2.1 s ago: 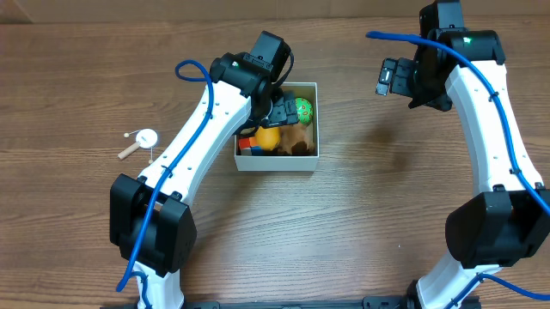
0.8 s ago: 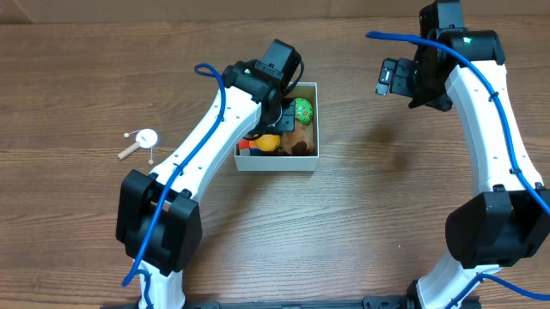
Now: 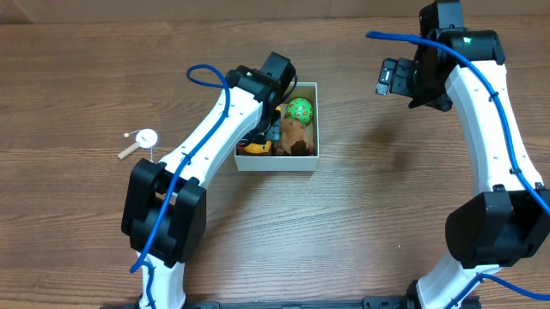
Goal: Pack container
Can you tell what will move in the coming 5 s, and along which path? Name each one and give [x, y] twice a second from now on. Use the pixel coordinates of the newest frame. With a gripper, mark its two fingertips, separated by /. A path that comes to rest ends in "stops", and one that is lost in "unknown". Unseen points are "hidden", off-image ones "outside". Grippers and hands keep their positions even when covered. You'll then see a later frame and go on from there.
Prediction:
white rattle drum with wooden handle: [142, 142] [142, 142] [142, 142] [142, 142] [142, 142] [142, 142] [142, 142] [142, 142] [142, 142] [145, 140] [160, 125]
robot's left gripper: [253, 139]/[254, 139] [258, 122]/[265, 123] [200, 116]/[209, 115] [166, 119]/[174, 116] [99, 147]/[125, 139] [116, 144]/[142, 148] [126, 143]/[149, 156] [116, 146]/[137, 158] [125, 148]/[145, 161] [134, 154]/[135, 155] [148, 143]/[149, 143]

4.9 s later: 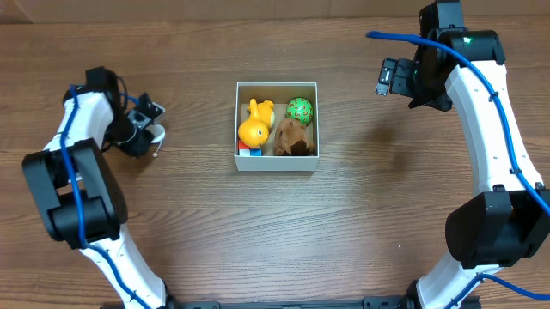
white rattle drum with wooden handle: [150, 137] [200, 75] [262, 60] [288, 78] [283, 100] [277, 109] hidden hidden hidden hidden [281, 110]
robot's left gripper: [144, 149]/[145, 150] [174, 86]/[175, 86] [268, 77]/[269, 78] [273, 90]/[287, 93] [271, 100]/[287, 103] [256, 116]/[256, 116] [249, 131]/[249, 131] [272, 125]/[272, 125] [272, 133]/[275, 133] [271, 128]/[274, 129] [193, 64]/[227, 59]

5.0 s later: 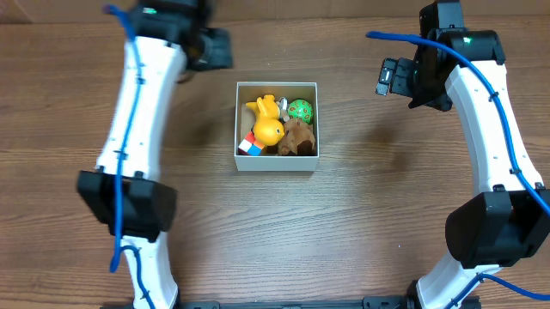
robot's left gripper: [193, 64]/[227, 59] [122, 70]/[164, 53] [123, 70]/[165, 53] [123, 70]/[165, 53] [123, 70]/[165, 53] [123, 70]/[165, 53] [123, 70]/[165, 53] [123, 70]/[165, 53] [123, 70]/[165, 53] [123, 70]/[165, 53] [112, 43]/[166, 26]
robot's right gripper: [381, 90]/[425, 100] [381, 90]/[425, 100] [381, 90]/[425, 100] [460, 37]/[524, 45] [458, 155]/[521, 141] [408, 168]/[458, 161] [397, 172]/[442, 167] [386, 178]/[428, 174] stops

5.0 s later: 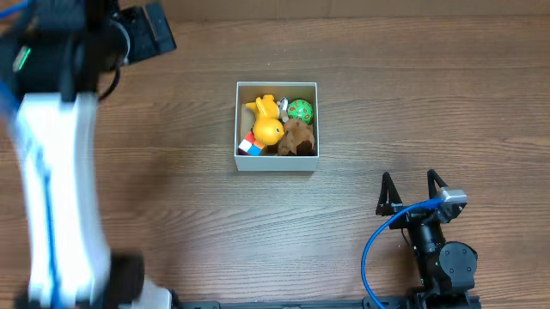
robot's left gripper: [112, 43]/[166, 26] [11, 193]/[94, 197] [64, 205]/[128, 196] [119, 161]/[174, 167] [148, 170]/[198, 182] [151, 172]/[199, 183] [135, 177]/[184, 178] [131, 183]/[178, 178] stops

